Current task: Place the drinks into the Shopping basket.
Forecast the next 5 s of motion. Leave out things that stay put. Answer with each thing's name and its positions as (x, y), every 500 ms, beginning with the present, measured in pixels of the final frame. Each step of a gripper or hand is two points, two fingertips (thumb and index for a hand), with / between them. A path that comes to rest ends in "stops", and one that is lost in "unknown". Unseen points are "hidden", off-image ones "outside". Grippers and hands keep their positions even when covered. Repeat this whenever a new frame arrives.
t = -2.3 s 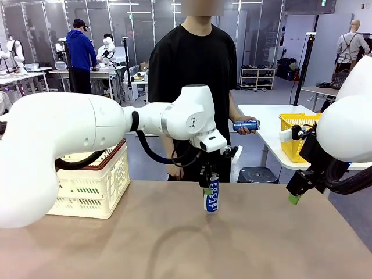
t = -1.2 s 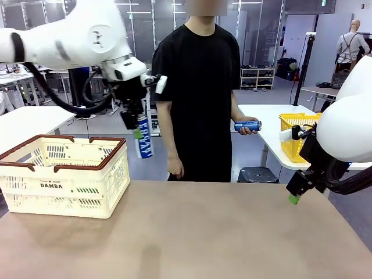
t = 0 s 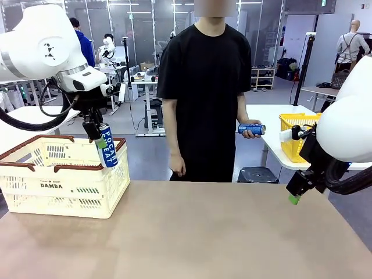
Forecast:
blue Pocari Sweat can: (106, 146) (86, 142) (77, 141) (78, 141) (75, 149) (71, 159) (69, 165) (68, 171) (69, 176) (72, 177) (73, 177)
blue Pocari Sweat can: (252, 130) (244, 130) (234, 130) (224, 130) (216, 130) (209, 130) (205, 130) (202, 129) (200, 129) stops
hand on the left: (184, 174)/(180, 176) (177, 175)/(173, 177) (175, 176)/(171, 178) (191, 153)/(190, 160) (204, 134)/(209, 142) (204, 129)/(213, 136) (200, 129)/(209, 136) (197, 128)/(207, 135) (195, 128)/(205, 133) stops
hand on the right: (260, 122)/(259, 137) (252, 122)/(251, 137) (241, 122)/(243, 136) (229, 121)/(234, 134) (221, 121)/(226, 132) (214, 120)/(219, 131) (206, 119)/(213, 130) (202, 119)/(209, 128) (200, 117)/(208, 127) (208, 140)/(214, 144) outside
robot's left gripper: (102, 145)/(104, 136) (79, 141)/(77, 133) (77, 140)/(72, 134) (78, 141)/(73, 135) (77, 148)/(71, 142) (72, 153)/(65, 149) (69, 160)/(62, 156) (69, 166)/(62, 162) (72, 169)/(64, 166) (72, 173)/(64, 169) (73, 173)/(65, 169)

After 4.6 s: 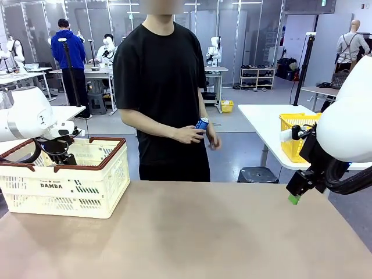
blue Pocari Sweat can: (199, 128) (200, 127) (204, 127) (209, 128) (218, 128) (237, 144) (259, 162) (291, 196) (301, 219) stops
hand on the left: (195, 127)/(205, 131) (195, 126)/(206, 130) (199, 126)/(210, 129) (205, 126)/(215, 131) (213, 127)/(224, 131) (233, 140)/(242, 146) (255, 157)/(263, 165) (284, 185)/(291, 200) (290, 205)/(294, 221) (217, 171)/(212, 174) (199, 181)/(195, 184)
hand on the right: (210, 145)/(216, 148) outside (211, 152)/(214, 156) (213, 152)/(215, 156) (221, 154)/(223, 158) (226, 151)/(228, 155) (231, 146)/(233, 150) outside outside (229, 150)/(231, 154) (227, 149)/(228, 153)
robot's left gripper: (72, 173)/(64, 169) (73, 173)/(65, 169) (74, 175)/(63, 169) (75, 173)/(63, 166) (74, 170)/(62, 163) (74, 171)/(62, 164) (74, 170)/(62, 163) (66, 154)/(55, 144) (59, 151)/(51, 139) (39, 167)/(40, 151) (27, 192)/(29, 173)

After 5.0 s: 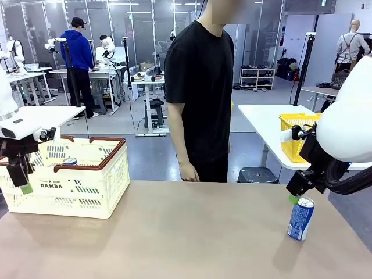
hand on the left: (199, 181)/(195, 184) (183, 180)/(179, 183) (168, 179)/(164, 182) (157, 178)/(153, 181) (145, 178)/(141, 181) (142, 177)/(138, 180) (142, 178)/(138, 181) (146, 178)/(142, 181) (154, 178)/(150, 181) (163, 178)/(158, 181) (171, 177)/(167, 180)
hand on the right: (227, 149)/(228, 153) (225, 155)/(227, 160) (221, 157)/(224, 163) (212, 156)/(215, 161) (203, 154)/(206, 160) (200, 153)/(203, 159) (200, 154)/(203, 160) (201, 152)/(205, 157) (204, 149)/(207, 154) (212, 149)/(215, 155) (221, 151)/(225, 156)
robot's right gripper: (318, 192)/(293, 201) (318, 192)/(293, 201) (322, 190)/(297, 201) (332, 180)/(312, 192) (329, 178)/(311, 189) (321, 183)/(304, 193) (314, 194)/(297, 203) (310, 203)/(294, 211) (309, 206)/(293, 213) (304, 209)/(295, 214) (299, 212)/(298, 213)

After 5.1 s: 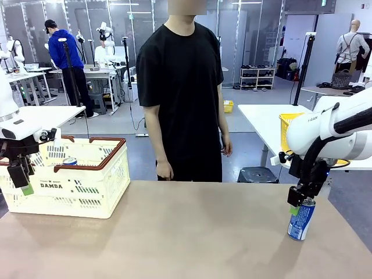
blue Pocari Sweat can: (302, 219) (293, 209) (284, 199) (269, 193) (234, 204) (211, 209) (200, 210) stops
hand on the left: (173, 177)/(169, 180) (180, 175)/(176, 178) (188, 174)/(184, 177) (193, 172)/(189, 175) (189, 171)/(185, 174) (182, 171)/(178, 174) (178, 172)/(174, 174) (178, 173)/(174, 175) (181, 173)/(178, 175) (185, 172)/(182, 175) (187, 172)/(183, 175)
hand on the right: (223, 151)/(227, 156) (231, 152)/(235, 158) (239, 154)/(243, 159) (246, 155)/(250, 160) outside outside outside outside (242, 158)/(245, 163) stops
robot's right gripper: (299, 212)/(298, 213) (301, 203)/(290, 208) (301, 180)/(288, 187) (270, 180)/(259, 189) (232, 192)/(222, 202) (211, 196)/(202, 206) (199, 199)/(190, 208) (199, 198)/(188, 209) (202, 193)/(189, 209) (206, 189)/(194, 206) (228, 180)/(217, 198)

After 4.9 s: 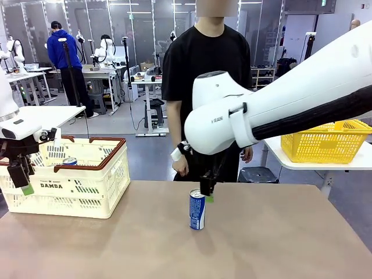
robot's left gripper: (28, 194)/(30, 175) (28, 194)/(30, 175) (28, 194)/(30, 175) (28, 194)/(30, 175) (35, 190)/(37, 172) (95, 166)/(97, 145) (171, 174)/(171, 153) (182, 179)/(183, 158) (185, 181)/(187, 161) (196, 194)/(200, 173) (198, 203)/(203, 183)
robot's right gripper: (221, 182)/(210, 200) (269, 178)/(257, 196) (307, 193)/(293, 212) stops

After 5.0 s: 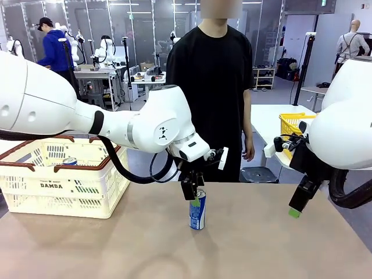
blue Pocari Sweat can: (198, 209) (198, 209) (198, 209) (198, 209) (197, 208) (192, 196) (168, 175) (141, 167) (130, 166) (112, 153) (94, 140)
hand on the left: (190, 172)/(186, 174) outside outside outside outside (191, 171)/(187, 174) (191, 171)/(187, 174) (188, 171)/(184, 173) (183, 170)/(178, 172) (176, 169)/(171, 171) (169, 168)/(165, 170)
hand on the right: (244, 156)/(248, 161) (245, 156)/(248, 161) (245, 156)/(248, 161) (245, 156)/(248, 161) (245, 156)/(248, 161) (245, 156)/(248, 161) (245, 156)/(248, 161) (244, 158)/(247, 163) (242, 161)/(245, 166) (237, 161)/(239, 166) (231, 162)/(234, 167)
robot's left gripper: (198, 203)/(203, 183) (198, 209)/(203, 191) (197, 212)/(201, 195) (198, 208)/(200, 200) (199, 206)/(200, 201) (196, 196)/(198, 186) (164, 172)/(166, 162) (137, 166)/(139, 156) (134, 169)/(137, 159) (133, 167)/(136, 156) (97, 130)/(94, 121)

